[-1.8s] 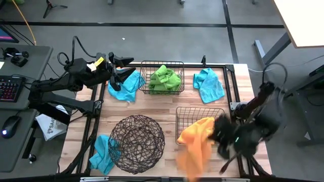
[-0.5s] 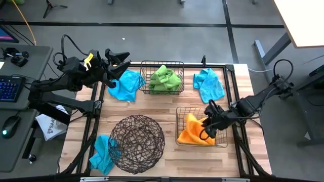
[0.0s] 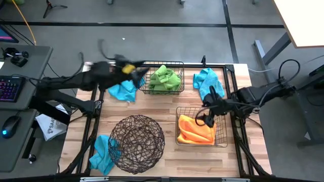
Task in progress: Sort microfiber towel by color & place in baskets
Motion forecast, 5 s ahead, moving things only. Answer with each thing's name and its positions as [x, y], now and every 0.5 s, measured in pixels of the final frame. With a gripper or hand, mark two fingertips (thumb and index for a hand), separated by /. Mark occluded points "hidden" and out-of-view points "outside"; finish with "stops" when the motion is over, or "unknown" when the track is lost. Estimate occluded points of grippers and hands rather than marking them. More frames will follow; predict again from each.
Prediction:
orange microfiber towel: hidden [114, 73] [114, 73] [114, 73] [114, 73] [115, 73] [116, 74] [120, 77] stops
hand on the left: outside outside [111, 166]/[103, 167] [111, 167]/[103, 169] [111, 171]/[103, 173] [113, 173]/[104, 174] [117, 176]/[107, 176] outside outside outside outside
robot's left gripper: [144, 61]/[150, 66] [116, 54]/[125, 56] [112, 55]/[119, 54] [112, 64]/[119, 61] [109, 70]/[115, 67] [113, 73]/[118, 69] [121, 76]/[127, 72] [116, 70]/[122, 66] [119, 72]/[125, 69] [114, 72]/[119, 68] [114, 84]/[118, 79]
robot's right gripper: [197, 118]/[202, 107] [194, 103]/[199, 92] [193, 91]/[202, 85] [197, 87]/[205, 80] [198, 84]/[207, 76] stops

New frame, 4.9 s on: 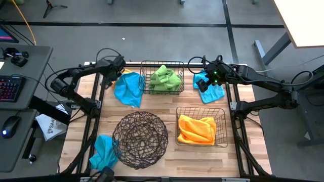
orange microfiber towel: [120, 77] [120, 76] [118, 68] [118, 67] [122, 71] [125, 75] stops
blue microfiber towel: [129, 89] [129, 89] [123, 83] [120, 83] [121, 88] [122, 93] stops
robot's left gripper: [112, 83]/[116, 78] [115, 85]/[118, 81] [111, 69]/[111, 69] [115, 62]/[115, 62] [115, 58]/[115, 58] [117, 66]/[118, 67] [121, 71]/[122, 71] [122, 68]/[127, 70] [125, 74]/[130, 76] [124, 74]/[129, 76] [126, 74]/[126, 74]

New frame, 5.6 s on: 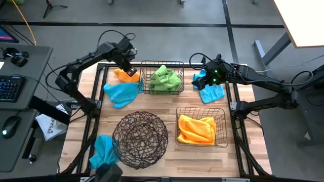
orange microfiber towel: [127, 76] [131, 64] [143, 70] [162, 88] [180, 107] [199, 126] stops
robot's left gripper: [130, 70]/[130, 70] [128, 50]/[128, 50] [145, 52]/[145, 52] [188, 83]/[188, 83] [209, 115]/[209, 115] [206, 115]/[207, 116] [179, 94]/[181, 102] [136, 91]/[140, 95] [120, 82]/[125, 85] [123, 82]/[127, 86] [123, 81]/[128, 86]
robot's right gripper: [192, 83]/[200, 79] [192, 83]/[200, 79] [200, 80]/[207, 73] [209, 79]/[215, 73] [210, 76]/[216, 71] [209, 76]/[215, 71] [210, 82]/[216, 76] [202, 89]/[209, 85] [187, 88]/[194, 87] [185, 92]/[192, 93] [185, 93]/[192, 93]

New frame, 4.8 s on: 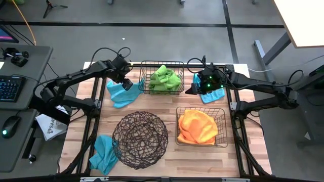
blue microfiber towel: [124, 94] [124, 94] [124, 94] [124, 92] [124, 89] [124, 84] [131, 106] [138, 127] [139, 133] [140, 138] [141, 143]
robot's left gripper: [125, 80]/[129, 84] [123, 81]/[128, 86] [124, 82]/[128, 88] [127, 83]/[130, 88] [125, 75]/[125, 75] [116, 68]/[116, 68] [139, 99]/[139, 99] [140, 131]/[140, 131] [140, 138]/[140, 140] [137, 110]/[138, 118] [133, 78]/[137, 83]
robot's right gripper: [185, 93]/[192, 93] [185, 93]/[192, 93] [183, 92]/[189, 91] [183, 91]/[189, 91] [183, 91]/[188, 90] [179, 78]/[182, 74] [187, 79]/[187, 72] [190, 88]/[188, 81] [188, 87]/[187, 83] [187, 75]/[190, 75] [203, 69]/[212, 72]

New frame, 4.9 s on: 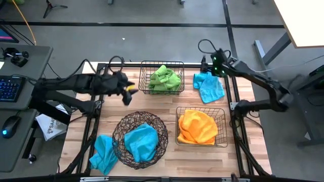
blue microfiber towel: [209, 85] [208, 87] [204, 89] [183, 75] [147, 114] [143, 138] [144, 141] [145, 143] stops
robot's left gripper: [134, 84]/[138, 90] [126, 65]/[132, 68] [113, 49]/[118, 54] [110, 59]/[112, 65] [112, 55]/[113, 60] [120, 63]/[119, 67] [122, 66]/[121, 71] [137, 86]/[136, 92] [110, 132]/[111, 138] [100, 142]/[101, 150] [97, 143]/[97, 153]
robot's right gripper: [201, 70]/[210, 73] [205, 75]/[215, 77] [202, 81]/[203, 81] [191, 57]/[191, 57] [150, 105]/[151, 105] [141, 128]/[142, 124] [145, 137]/[144, 123] [151, 136]/[149, 123] [169, 108]/[171, 94] stops

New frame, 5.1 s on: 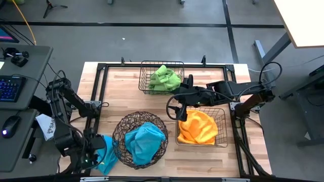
blue microfiber towel: [105, 154] [105, 154] [105, 154] [105, 154] [107, 153] [111, 150] [115, 147] [147, 132] [143, 139] [142, 142] [143, 142]
robot's left gripper: [97, 143]/[98, 155] [94, 150]/[96, 161] [100, 149]/[103, 160] [103, 151]/[106, 160] [105, 152]/[108, 160] [102, 163]/[102, 163] [111, 142]/[111, 142] [143, 129]/[143, 129] [137, 139]/[137, 139] [137, 140]/[136, 143] [132, 124]/[130, 128]
robot's right gripper: [168, 106]/[171, 93] [168, 106]/[171, 93] [169, 107]/[172, 93] [169, 107]/[172, 94] [168, 111]/[171, 98] [168, 111]/[171, 98] [169, 111]/[171, 97] [171, 99]/[175, 85] [173, 99]/[177, 85] [173, 95]/[177, 81] [171, 92]/[176, 79]

